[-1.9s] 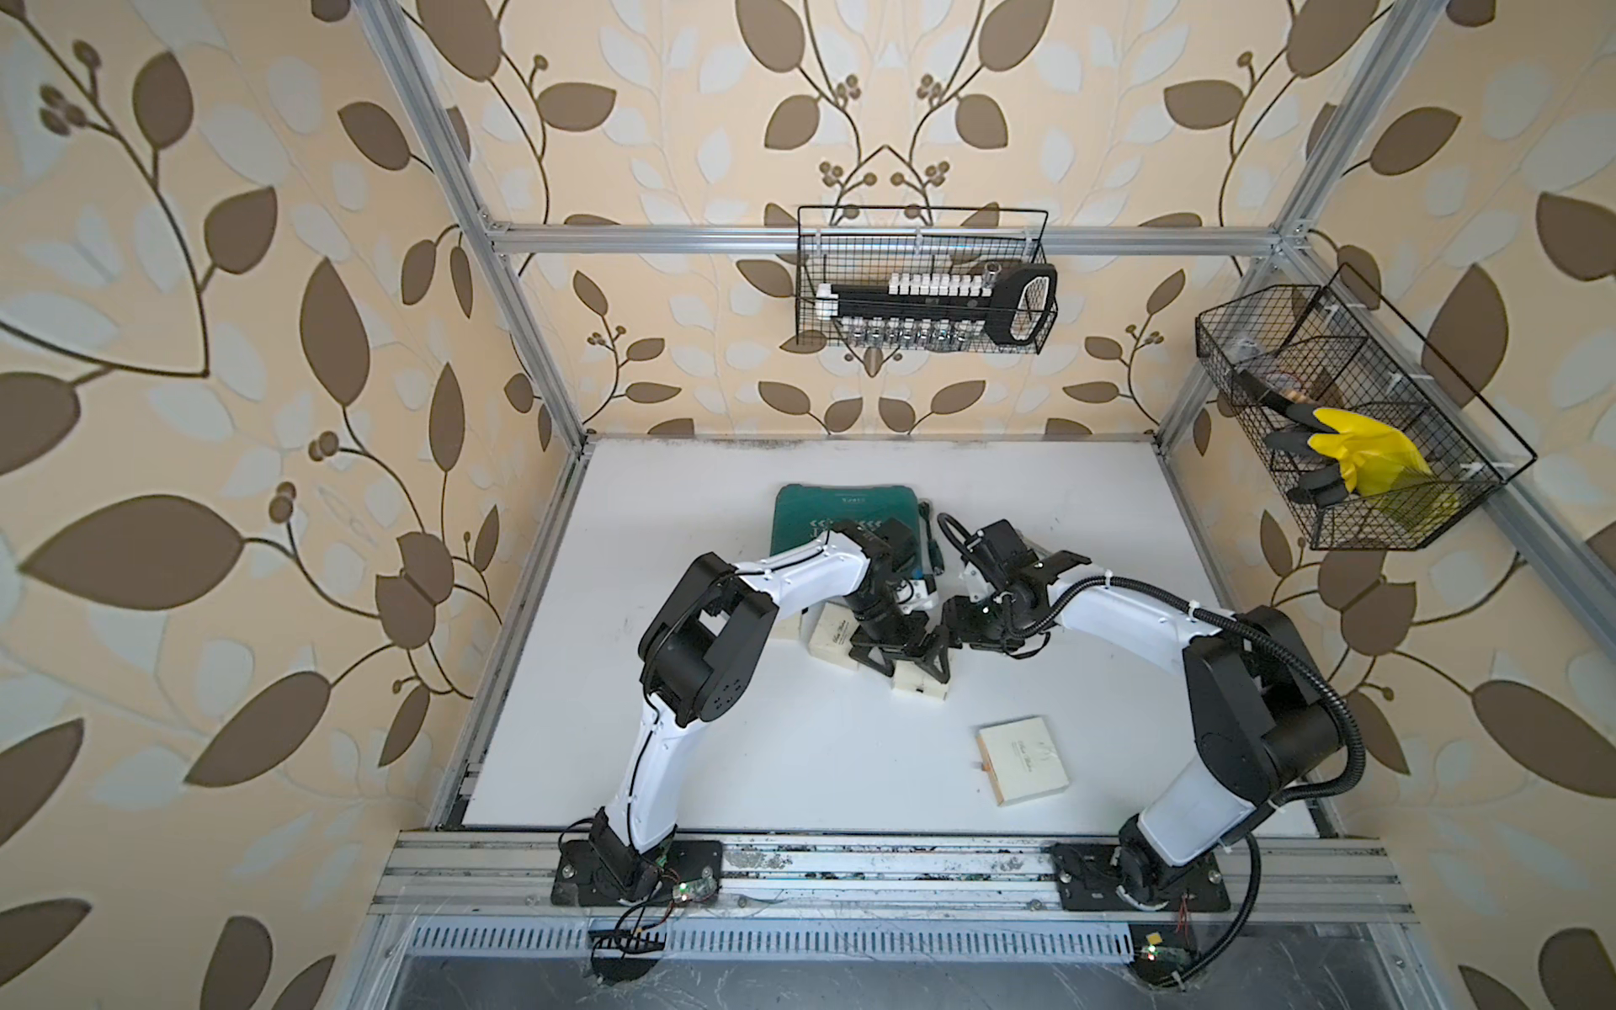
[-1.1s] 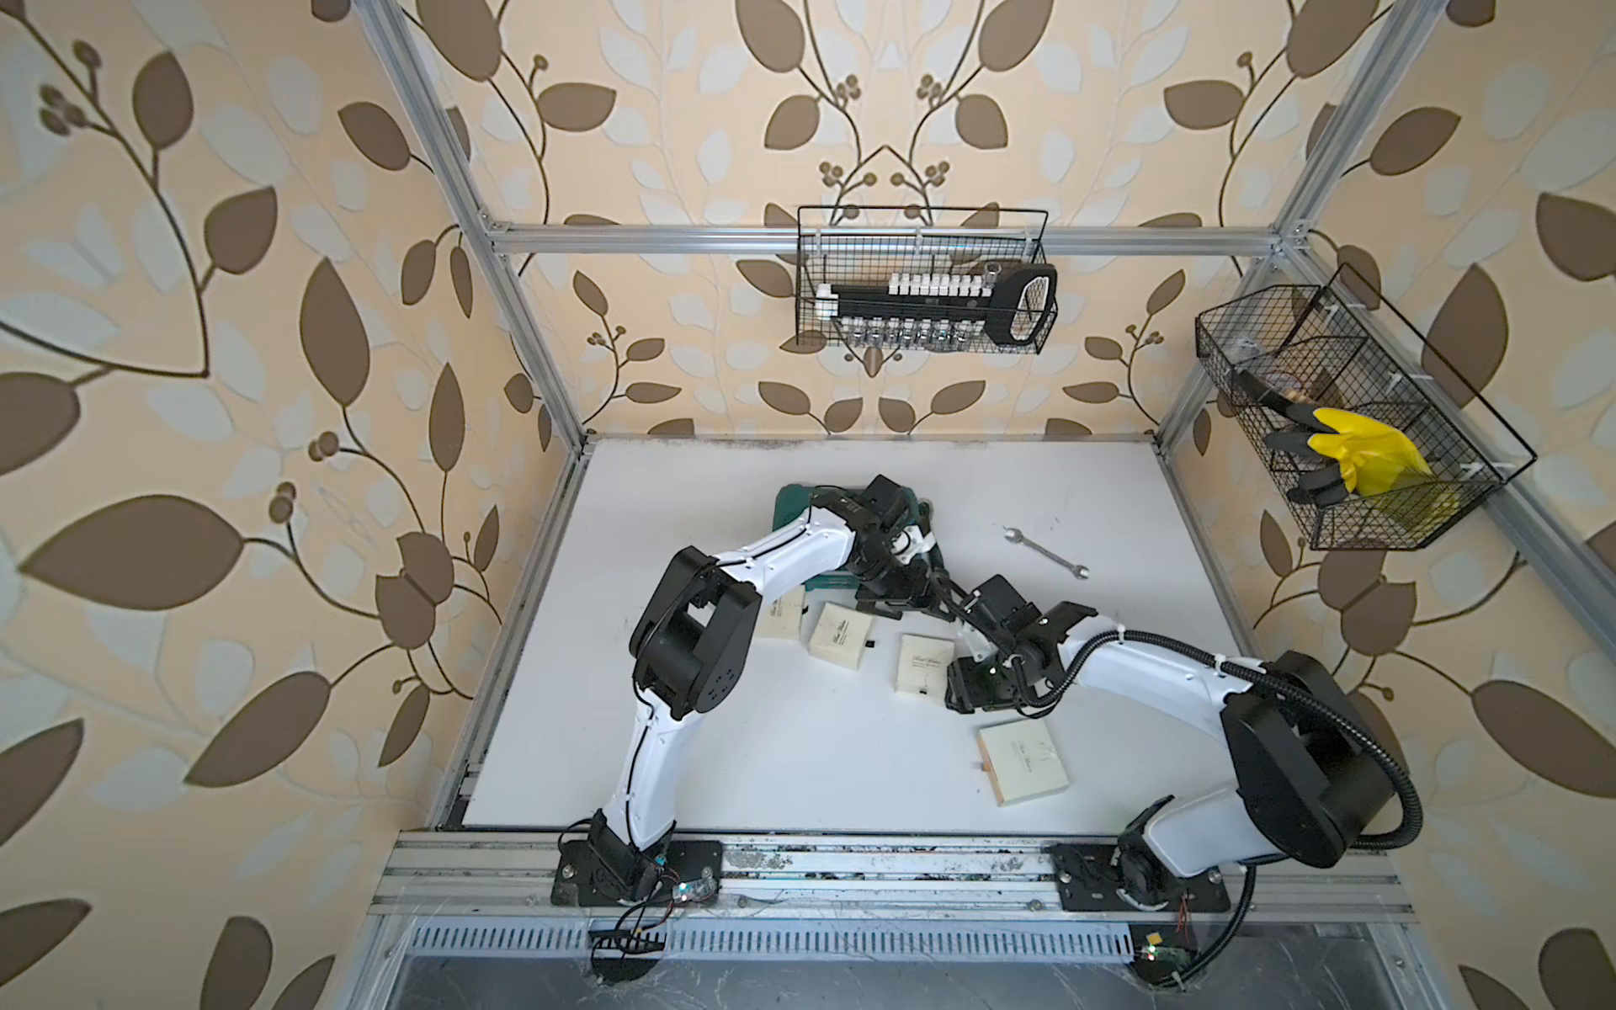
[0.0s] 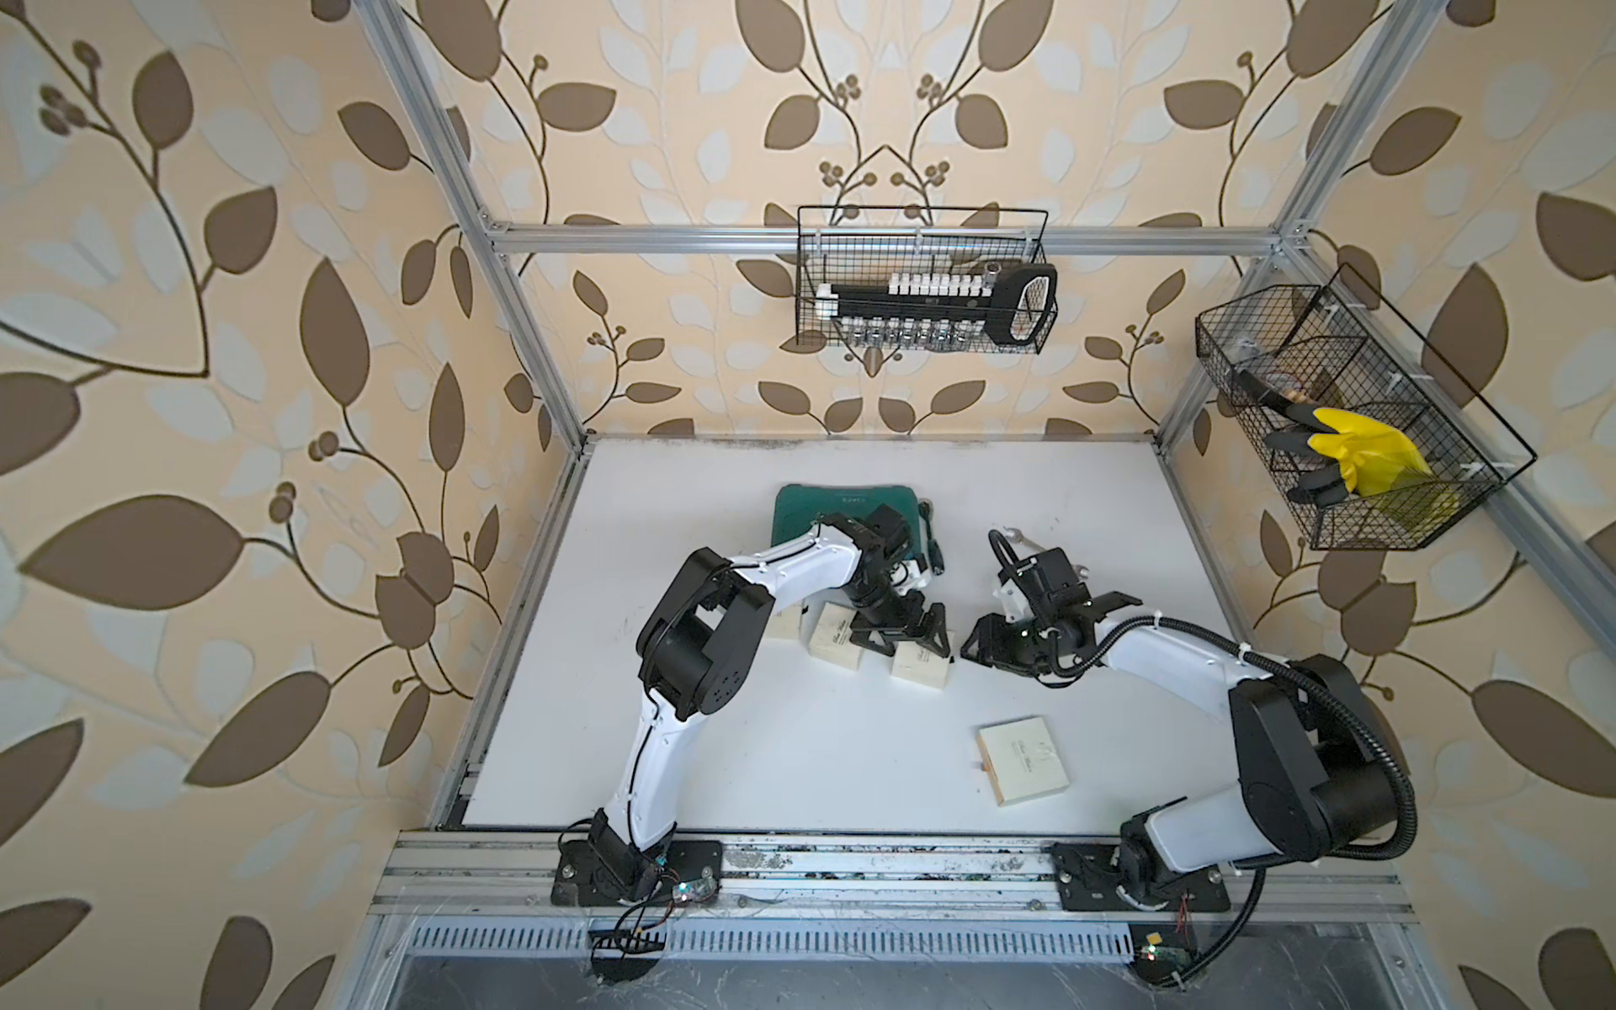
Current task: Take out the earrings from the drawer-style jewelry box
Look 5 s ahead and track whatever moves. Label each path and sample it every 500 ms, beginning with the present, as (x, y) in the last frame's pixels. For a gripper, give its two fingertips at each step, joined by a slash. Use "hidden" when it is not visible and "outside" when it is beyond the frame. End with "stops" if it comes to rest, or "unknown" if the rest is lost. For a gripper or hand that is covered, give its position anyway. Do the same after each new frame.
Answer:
robot's right gripper: (962, 654)/(986, 660) (952, 653)/(962, 656) (949, 652)/(957, 655) (947, 652)/(952, 654) (945, 650)/(945, 650) (968, 658)/(968, 658) (985, 663)/(985, 663) (994, 664)/(1001, 665) (978, 634)/(992, 635) (967, 647)/(982, 648) (963, 653)/(976, 653)

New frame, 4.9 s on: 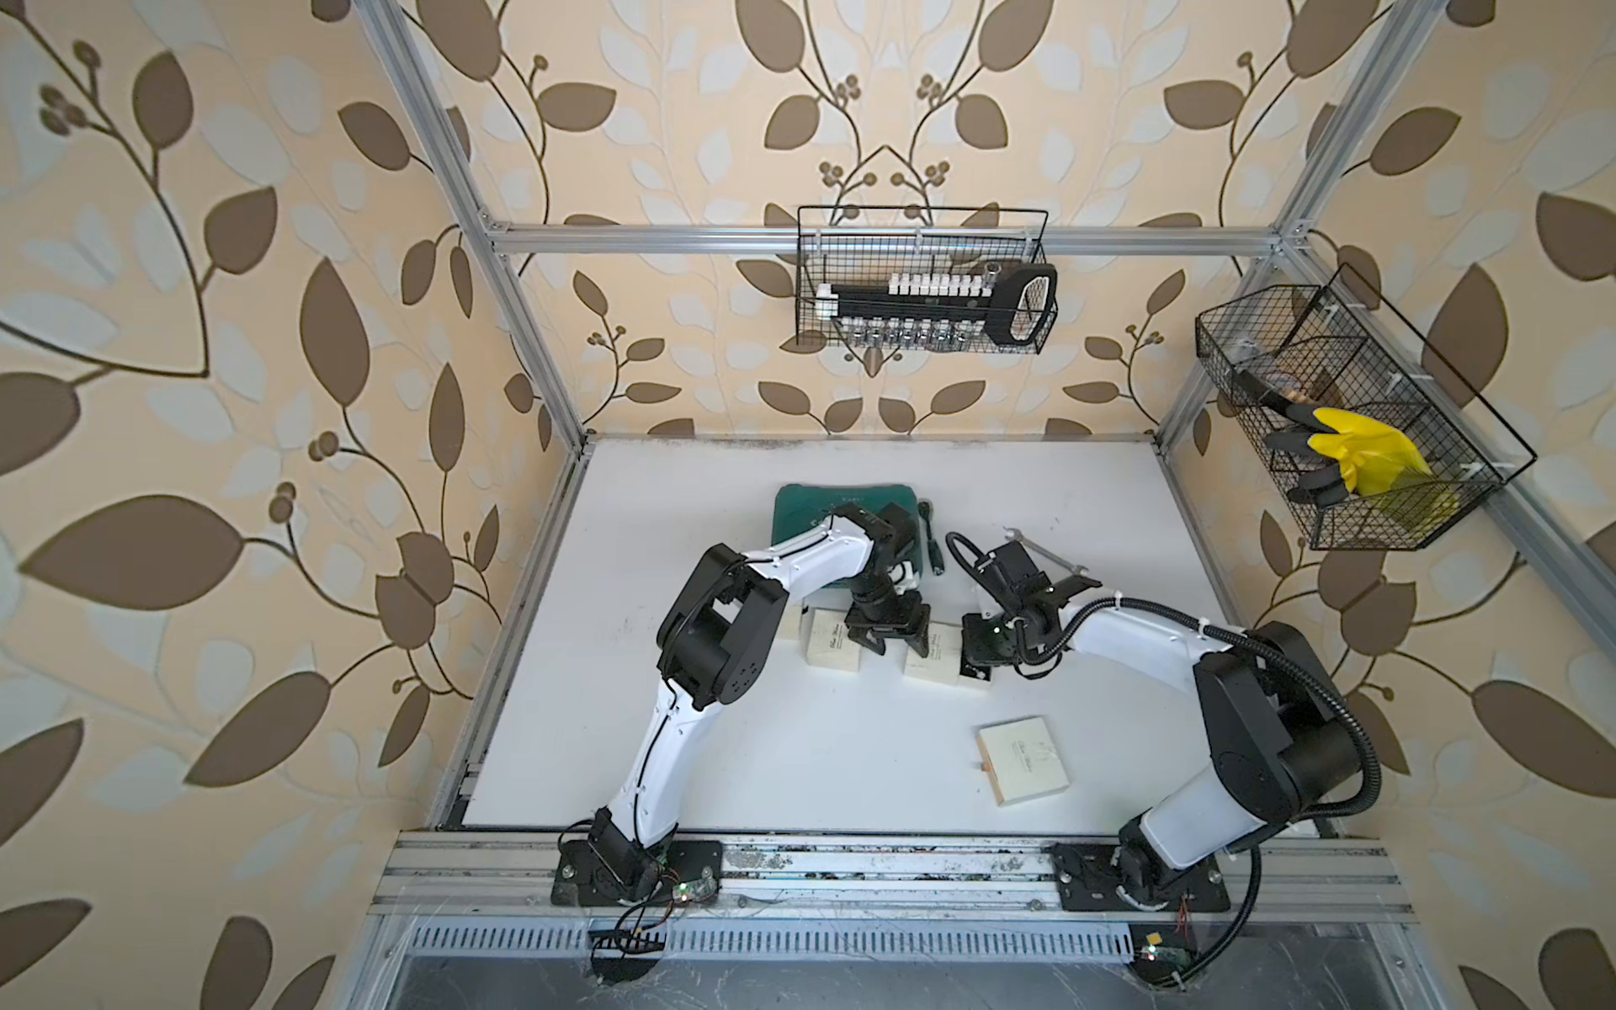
robot's right gripper: (963, 652)/(977, 652) (967, 651)/(973, 651) (972, 636)/(975, 636) (973, 638)/(983, 638) (963, 648)/(979, 648) (967, 650)/(973, 650) (985, 629)/(985, 629) (1015, 645)/(1015, 645) (1009, 644)/(1024, 647) (980, 646)/(994, 646) (970, 669)/(984, 668)

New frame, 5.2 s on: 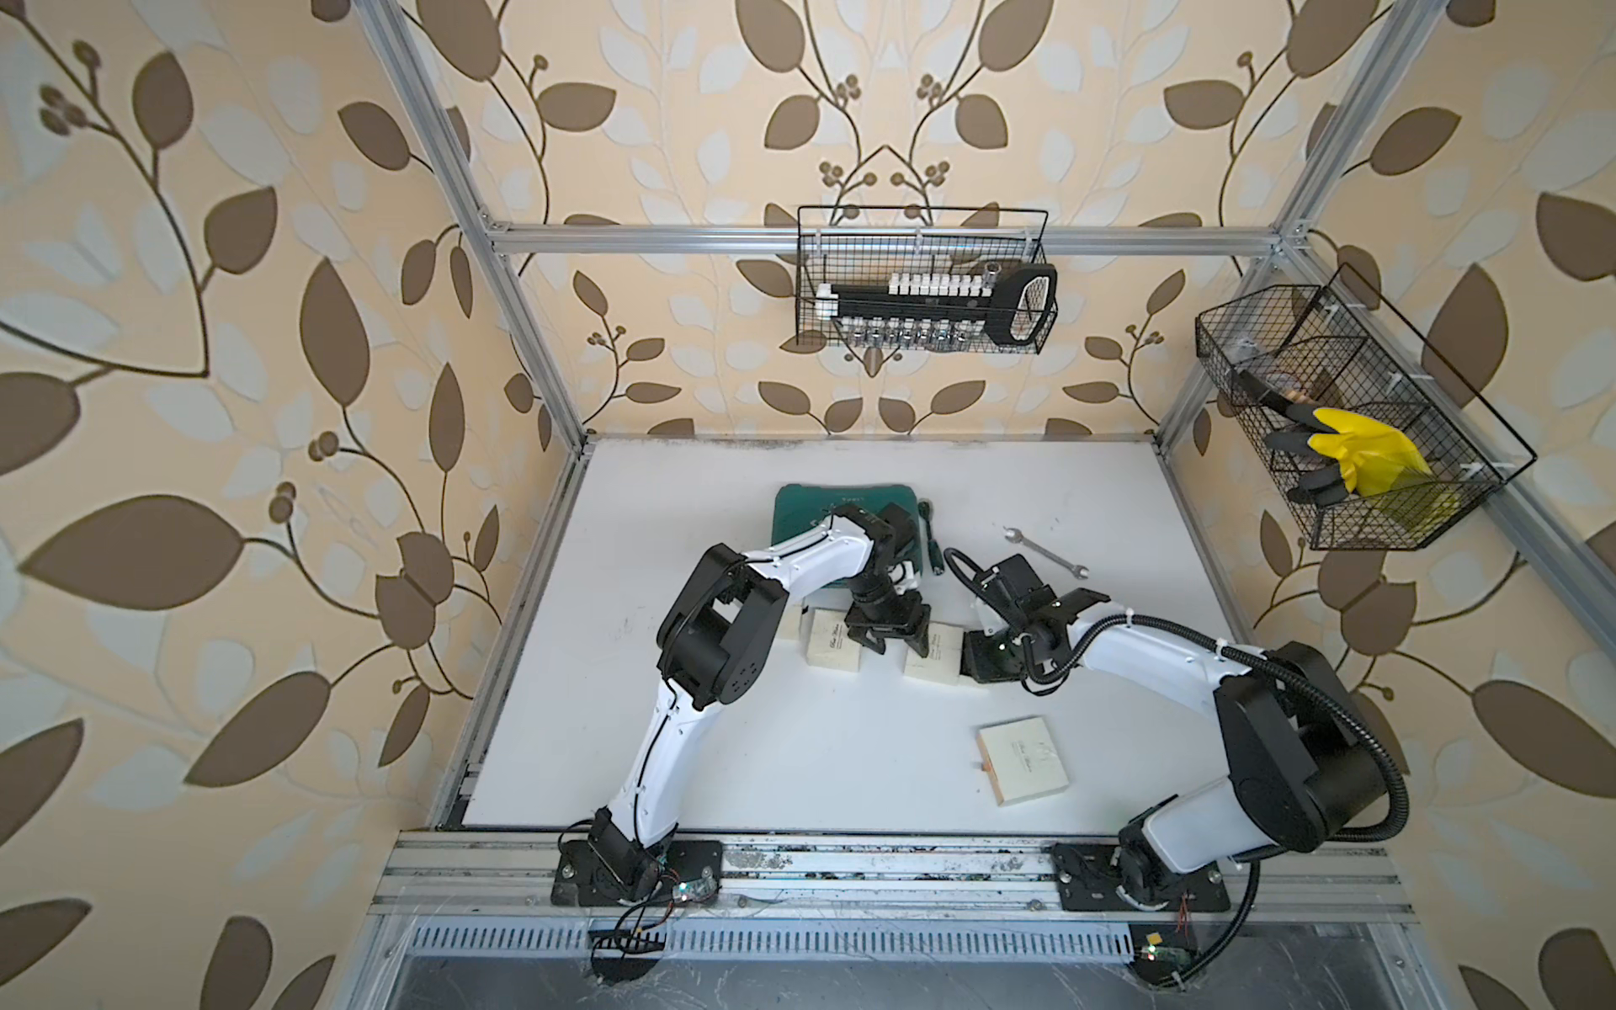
robot's right gripper: (966, 670)/(980, 669) (973, 667)/(974, 667) (994, 650)/(994, 650) (991, 644)/(991, 644) (971, 669)/(972, 669) (986, 652)/(988, 653) (1007, 638)/(1009, 638) (1025, 643)/(1036, 648) (1011, 623)/(1030, 632) (984, 635)/(1001, 641) (986, 649)/(999, 654)

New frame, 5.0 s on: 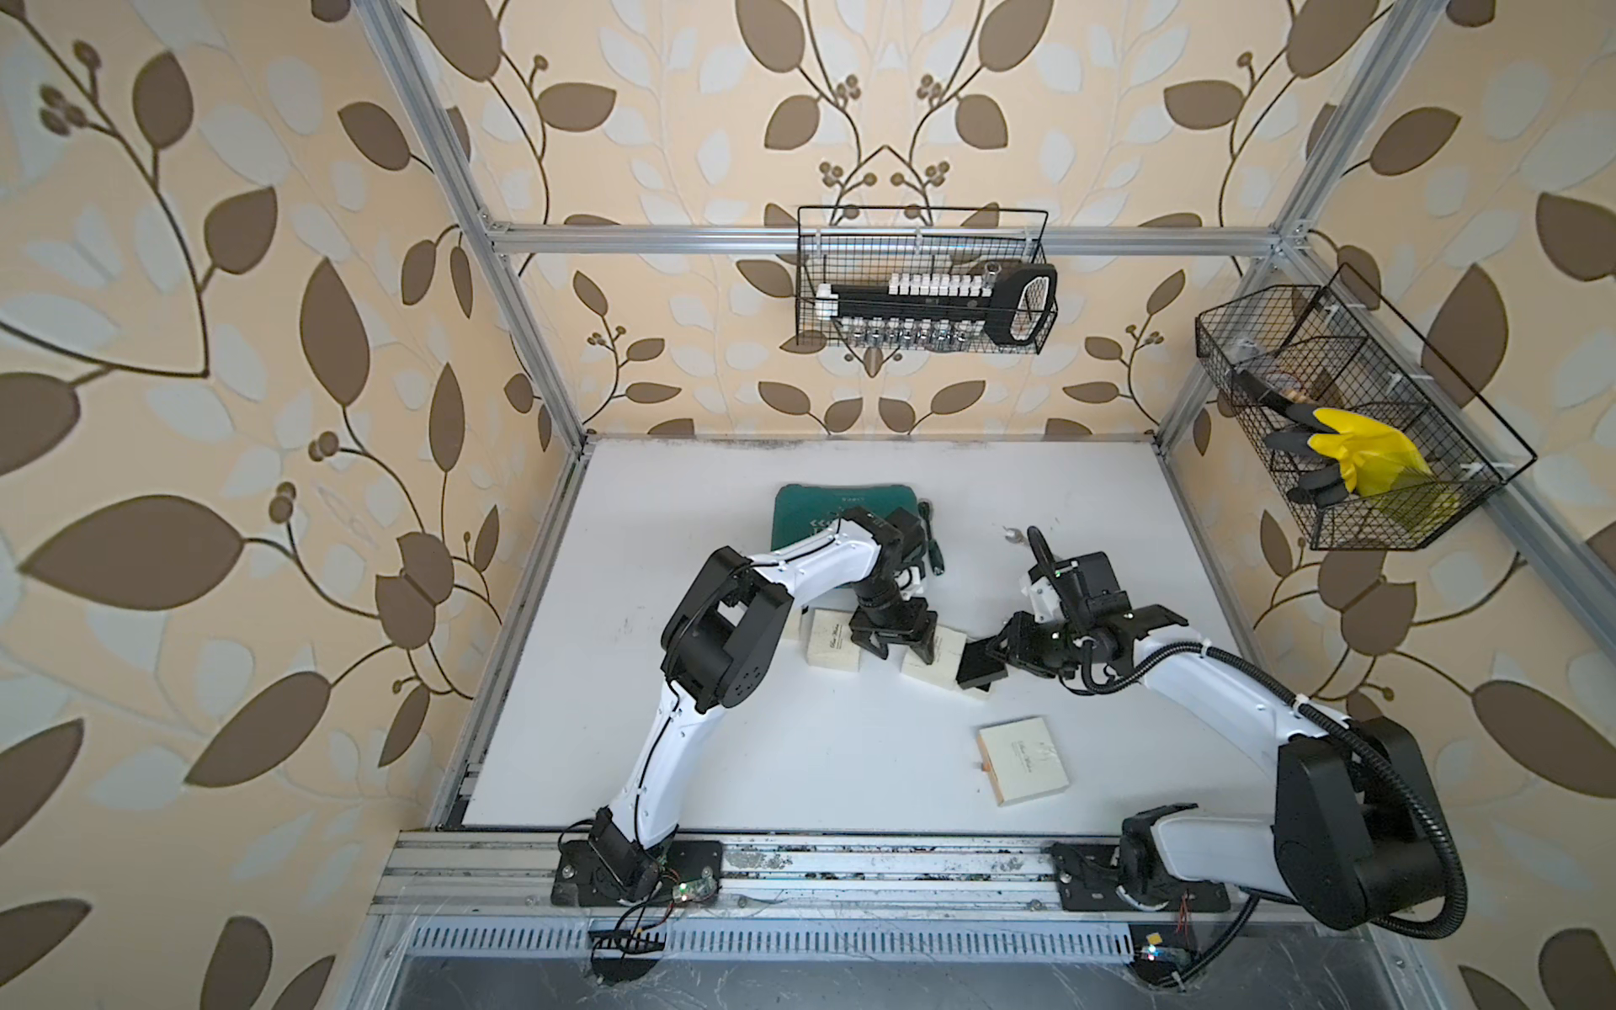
robot's right gripper: (987, 650)/(999, 655) (993, 658)/(993, 658) (1012, 664)/(1012, 664) (1014, 654)/(1014, 655) (977, 655)/(980, 656) (964, 646)/(985, 649) (974, 647)/(993, 651) (966, 662)/(981, 666) (991, 637)/(1008, 642) (984, 662)/(1001, 668) (948, 669)/(964, 671)

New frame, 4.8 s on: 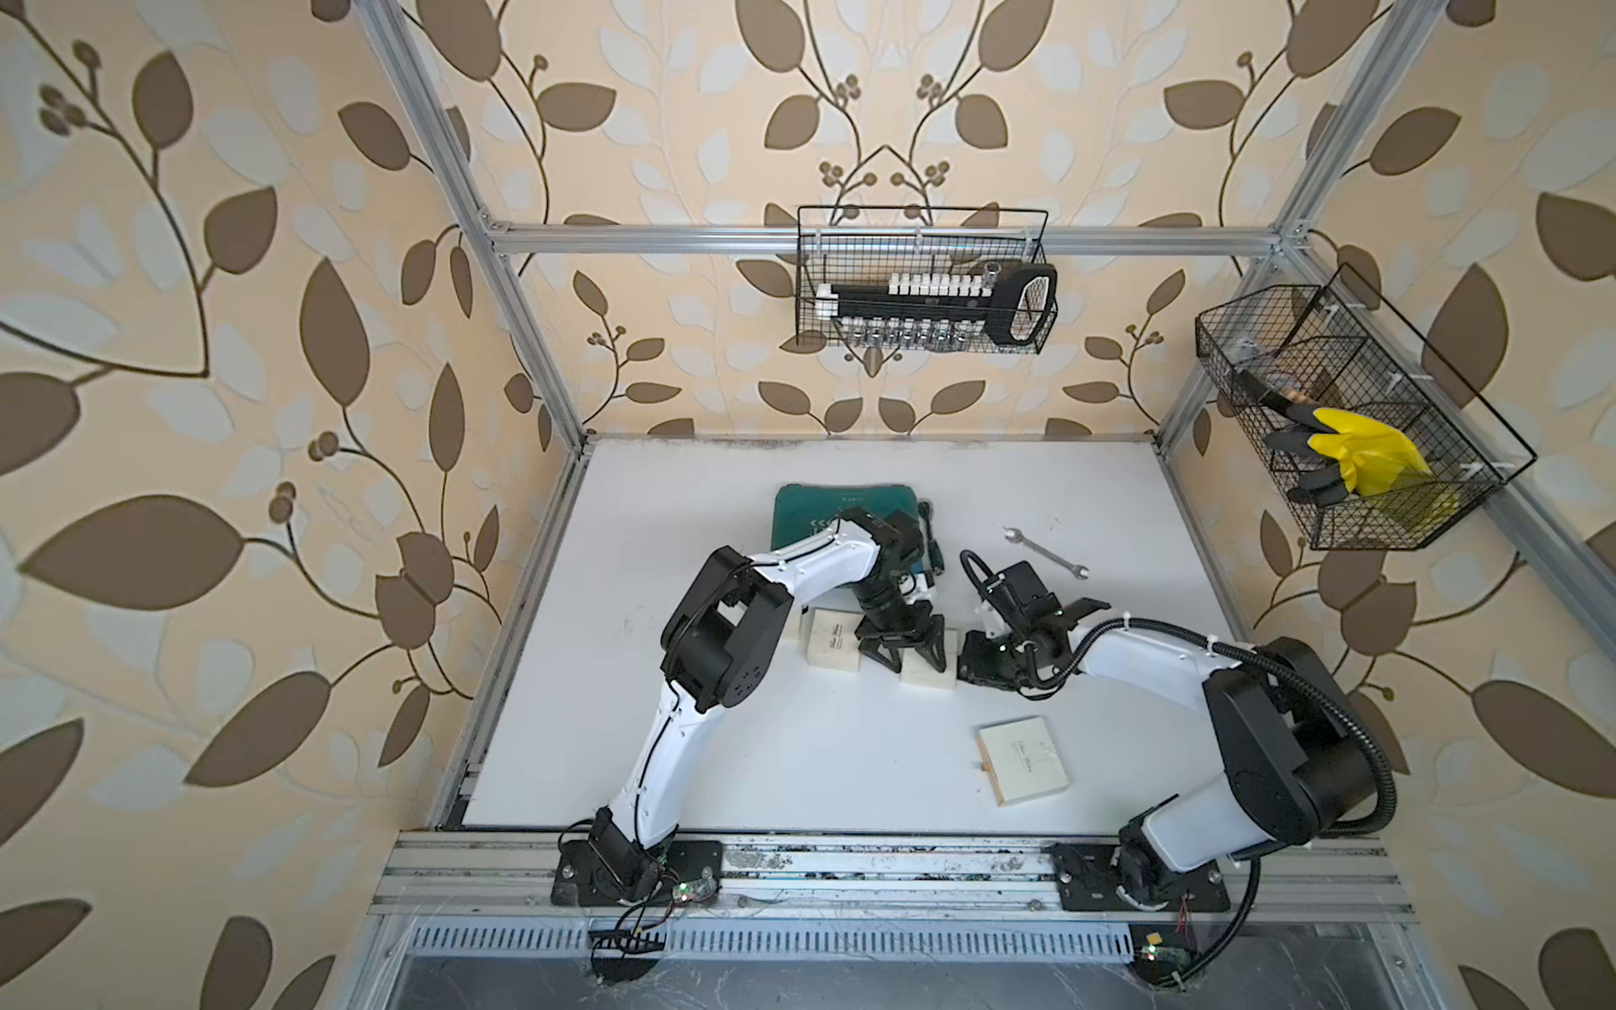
small cream drawer-style jewelry box: (929, 659) (926, 659) (923, 658) (901, 644) (884, 629) stops
large cream box with orange pull tab: (1023, 760) (1023, 760) (1023, 760) (1023, 760) (1023, 760) (1023, 760) (1023, 760) (985, 717) (976, 703) stops
robot's left gripper: (907, 669)/(946, 671) (895, 655)/(948, 666) (904, 652)/(958, 678) (868, 633)/(922, 659) (867, 609)/(926, 629) (860, 627)/(920, 645) (866, 629)/(927, 645) (874, 617)/(936, 626) (897, 638)/(957, 643) (896, 667)/(953, 671) (932, 679)/(987, 683)
robot's right gripper: (954, 674)/(971, 677) (971, 639)/(987, 643) (995, 643)/(1012, 648) (989, 650)/(1006, 654) (1013, 667)/(1042, 677) (1026, 739)/(1070, 759) (1014, 770)/(1060, 797) (981, 710)/(1022, 731) (981, 672)/(1022, 684) (986, 672)/(1027, 681) (983, 695)/(1022, 705)

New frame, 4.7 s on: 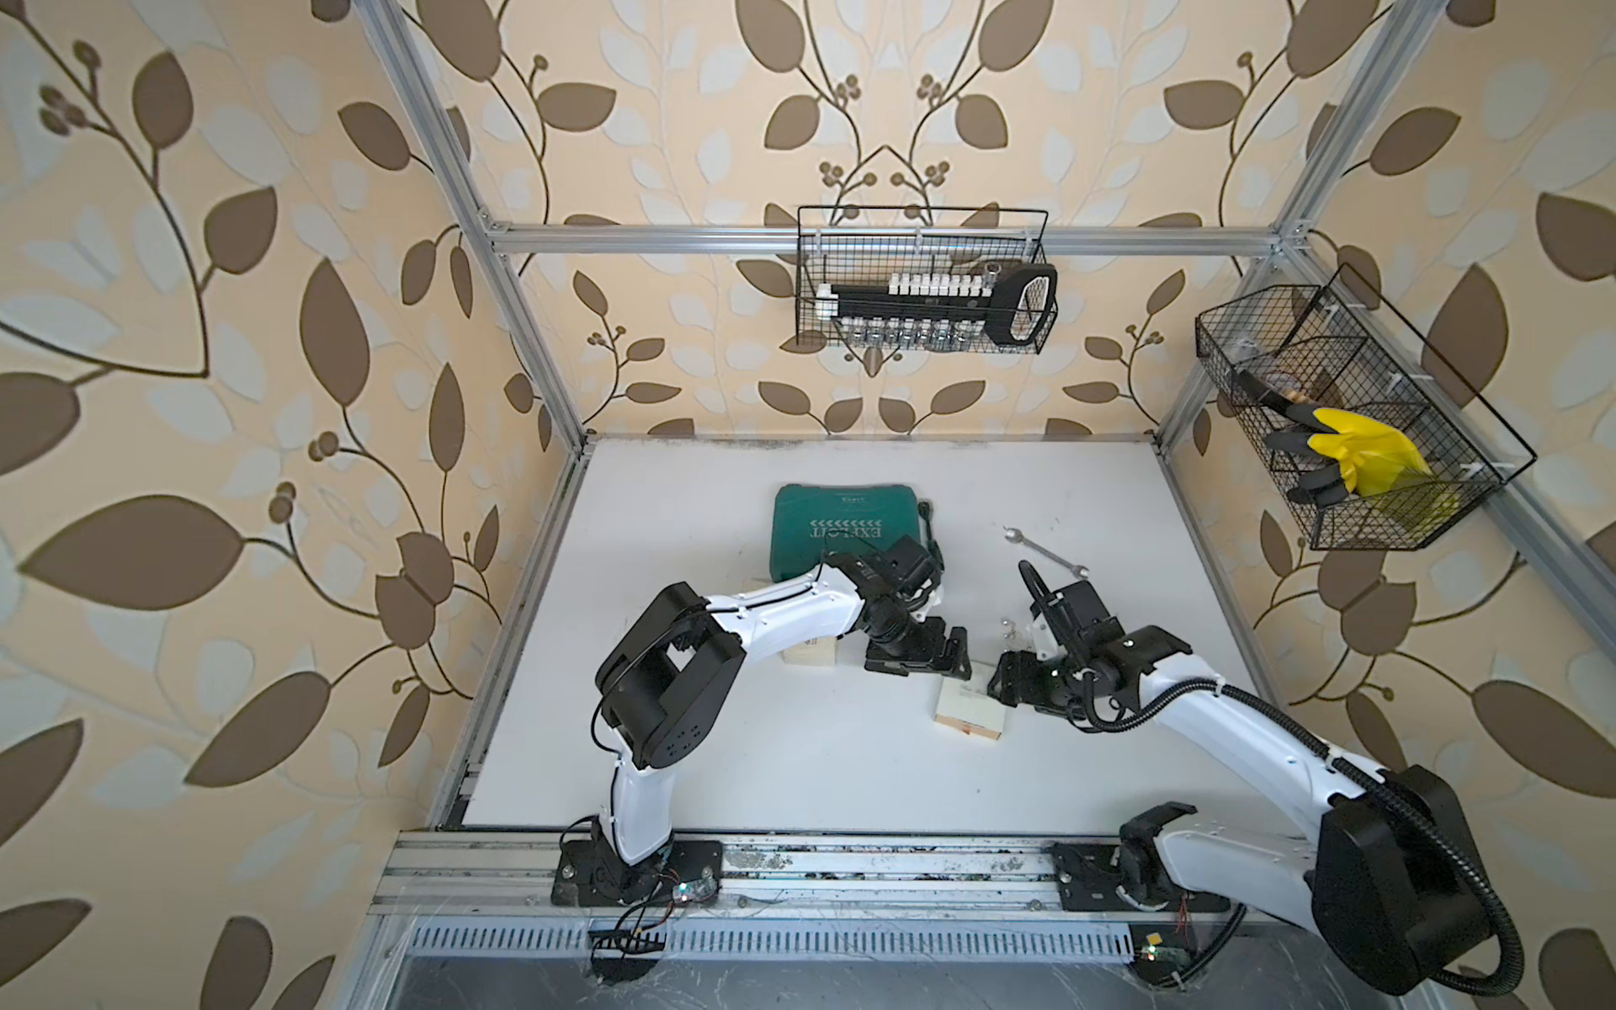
large cream box with orange pull tab: (972, 699) (971, 699) (970, 699) (961, 694) (951, 689) (949, 689) (948, 689) (945, 694) stops
robot's left gripper: (913, 669)/(969, 674) (938, 686)/(993, 690) (929, 683)/(983, 683) (913, 665)/(967, 664) (920, 651)/(974, 656) (923, 639)/(978, 646) (934, 641)/(988, 648) (923, 668)/(976, 675) stops
robot's right gripper: (989, 691)/(1030, 701) (978, 694)/(1016, 706) (965, 688)/(1003, 700) (948, 669)/(984, 680) (971, 656)/(1008, 662) (996, 700)/(1036, 709) (990, 724)/(1031, 731) (974, 689)/(1013, 697) (990, 693)/(1032, 698) (986, 758)/(1032, 753) (970, 740)/(1015, 737)

